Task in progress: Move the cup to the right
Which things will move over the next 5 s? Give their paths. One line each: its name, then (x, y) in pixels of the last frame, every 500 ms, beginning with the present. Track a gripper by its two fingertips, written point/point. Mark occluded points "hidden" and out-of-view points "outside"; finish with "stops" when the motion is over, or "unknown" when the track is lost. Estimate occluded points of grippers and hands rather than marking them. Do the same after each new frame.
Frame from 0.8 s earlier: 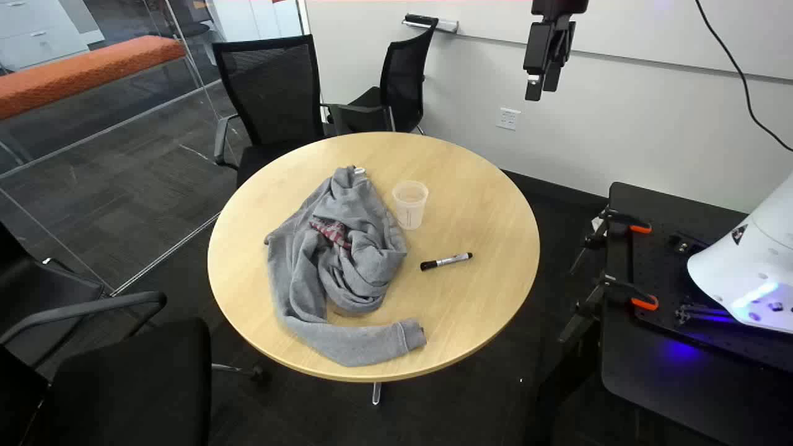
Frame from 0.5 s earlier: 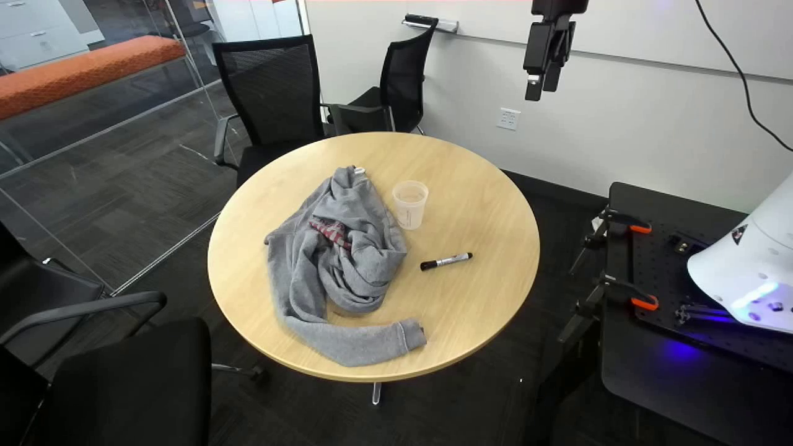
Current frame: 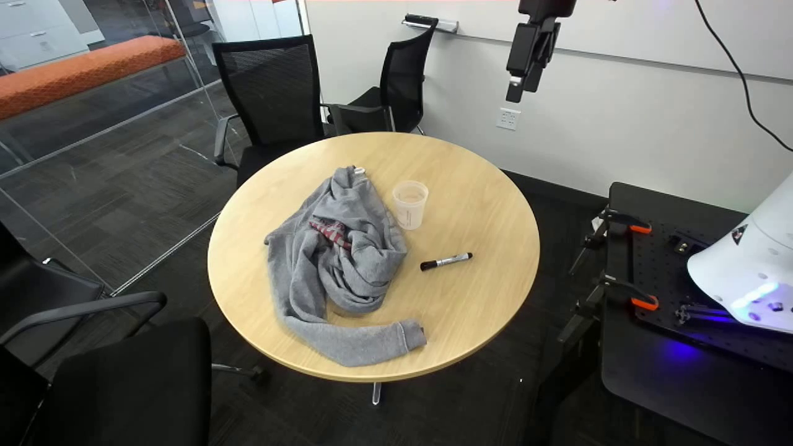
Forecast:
clear plastic cup: (410, 204) (410, 204) (410, 204) (410, 204) (410, 204) (410, 204) (410, 204) (410, 204) (410, 204) (406, 199) (407, 187)
gripper: (527, 91)/(512, 100) (481, 114)/(467, 130) (443, 137)/(430, 160) (428, 157)/(415, 179) (422, 173)/(410, 195) (416, 183)/(404, 205) (415, 185)/(402, 206) (409, 195)/(397, 215) (403, 209)/(398, 219) (398, 213)/(397, 213) (398, 196)/(397, 196)

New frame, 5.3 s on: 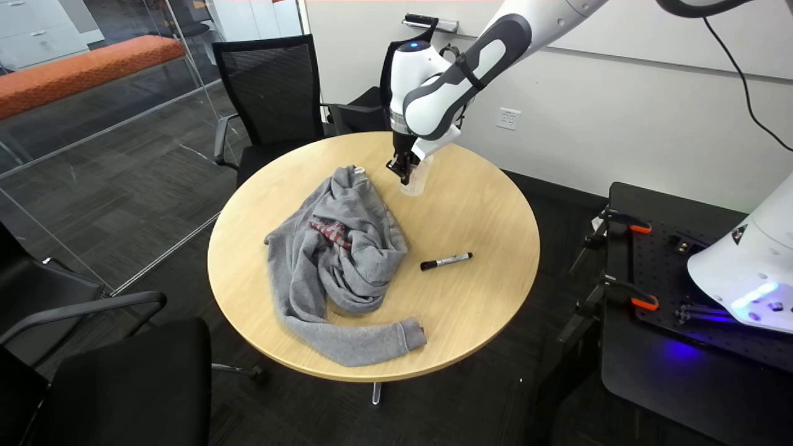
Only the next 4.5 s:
clear plastic cup: (415, 173) (432, 167) (447, 164) (456, 168) stops
gripper: (405, 182)/(404, 182) (421, 171)/(420, 172) (437, 168)/(436, 168) (445, 171)/(444, 171) (444, 171)/(443, 171) (445, 165)/(431, 165) (454, 151)/(426, 149) (460, 145)/(430, 144) (467, 145)/(438, 153) (471, 144)/(444, 154)

